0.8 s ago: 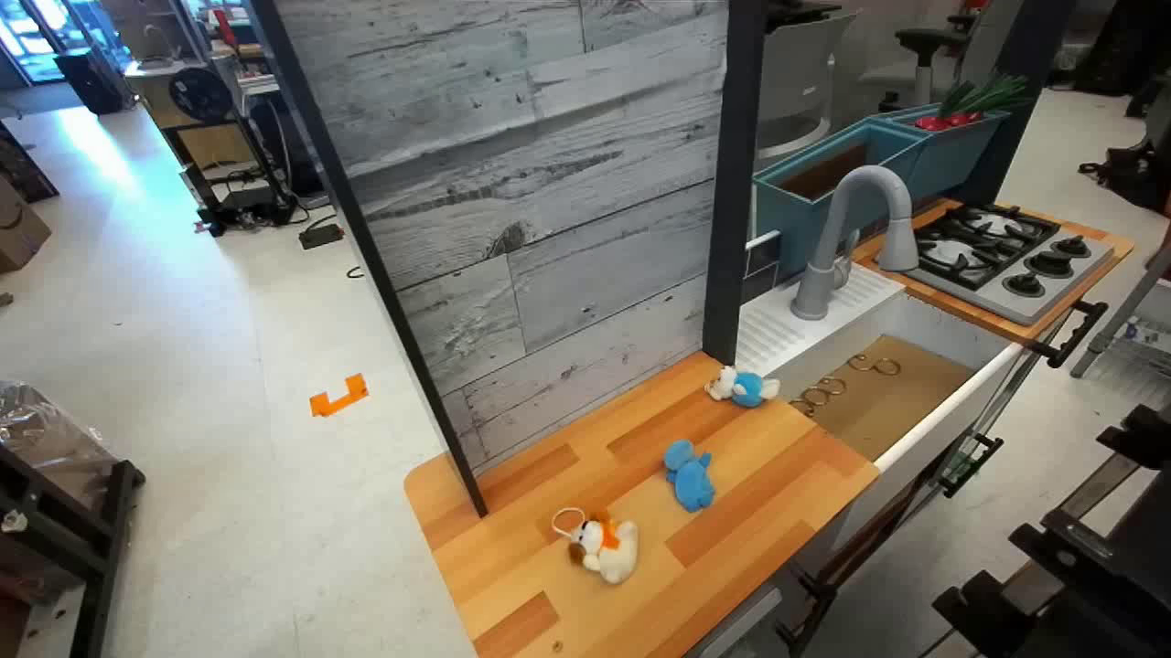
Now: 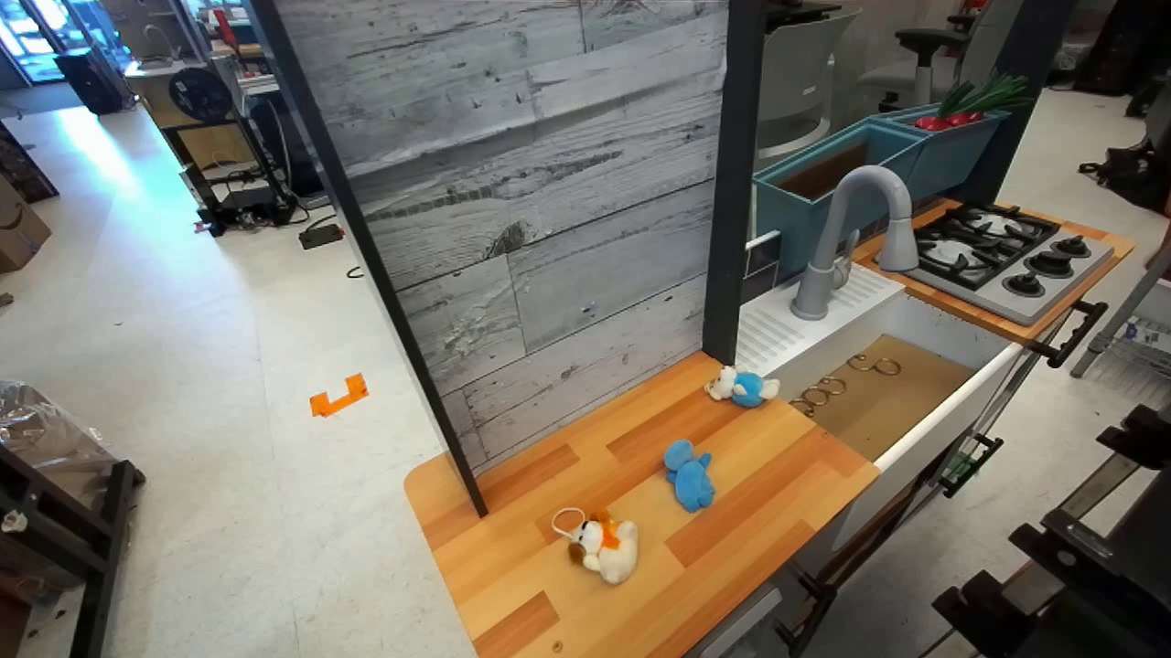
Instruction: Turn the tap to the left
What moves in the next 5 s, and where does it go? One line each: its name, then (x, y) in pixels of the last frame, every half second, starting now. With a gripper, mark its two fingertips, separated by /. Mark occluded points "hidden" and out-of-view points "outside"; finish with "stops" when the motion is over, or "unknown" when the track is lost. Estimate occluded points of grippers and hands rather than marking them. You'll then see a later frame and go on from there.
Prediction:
gripper: outside outside outside outside outside outside/(1085, 92) (1111, 133)/(973, 167) (1009, 201)/(900, 218) (953, 236)/(860, 249) (912, 241)/(828, 253) (918, 249)/(835, 263)

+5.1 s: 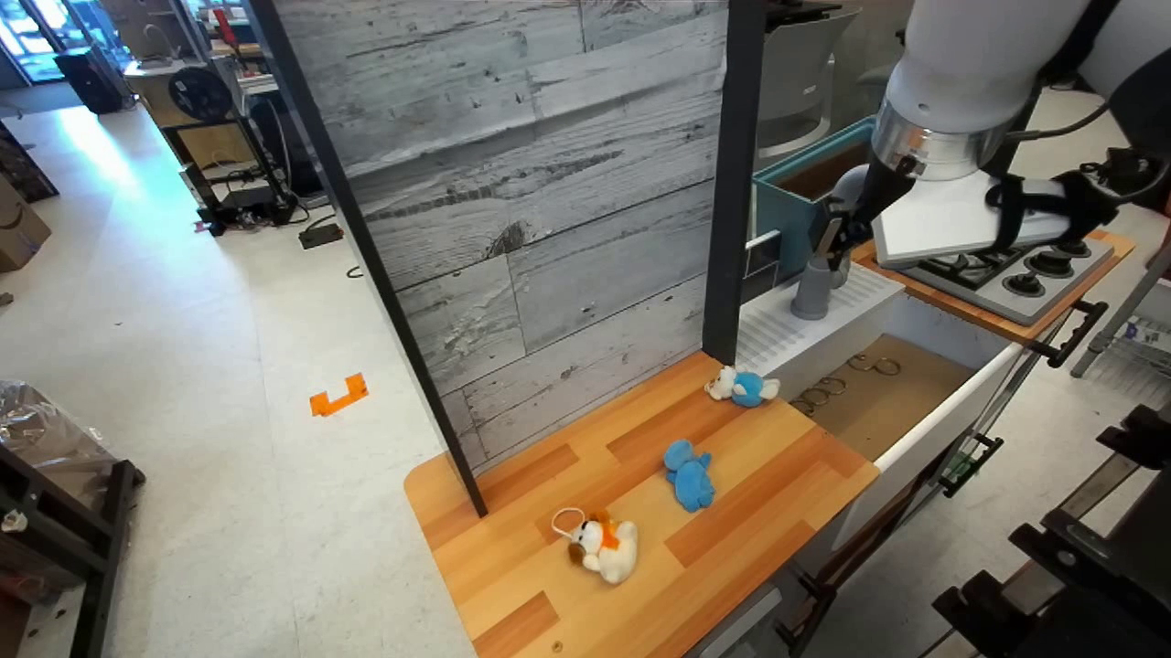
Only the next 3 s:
gripper: (919, 249)/(837, 264) (931, 245)/(849, 260) (918, 247)/(837, 262) (906, 247)/(827, 265) (861, 276)/(784, 296) (783, 312)/(709, 335) (835, 362)/(755, 392)

